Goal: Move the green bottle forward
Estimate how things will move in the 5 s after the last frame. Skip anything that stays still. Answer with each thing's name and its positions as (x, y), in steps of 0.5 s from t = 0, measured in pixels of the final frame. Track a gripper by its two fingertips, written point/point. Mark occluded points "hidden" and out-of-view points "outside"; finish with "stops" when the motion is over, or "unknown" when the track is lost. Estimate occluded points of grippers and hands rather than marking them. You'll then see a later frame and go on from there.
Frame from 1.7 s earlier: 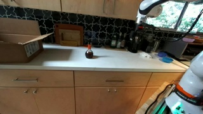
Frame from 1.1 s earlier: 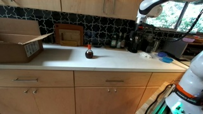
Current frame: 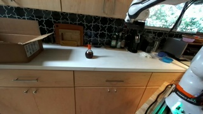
gripper: (123, 38)/(117, 37) (121, 38)/(115, 38) (121, 40)/(114, 39) (121, 39)/(114, 39) (118, 39)/(112, 38) (118, 37)/(113, 37) (117, 36)/(112, 36) stops

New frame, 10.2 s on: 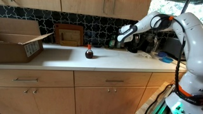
green glass bottle: (112, 41) (112, 40) (112, 40) (109, 43) (106, 44) (104, 44) (103, 45) (102, 45) (102, 47) stops
gripper: (114, 33)/(112, 33) (115, 33)/(113, 33) (114, 31)/(112, 31) (111, 33)/(109, 33) (106, 34)/(105, 35) (103, 35)/(101, 35) (103, 35)/(102, 36) (102, 34)/(101, 35) (102, 36)/(101, 37) (100, 37)/(99, 38) (99, 37)/(98, 38)

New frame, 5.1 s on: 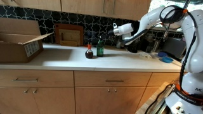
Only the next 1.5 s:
gripper: (99, 37)/(98, 38) (101, 33)/(100, 36) (107, 37)/(106, 39) (114, 39)/(113, 41)

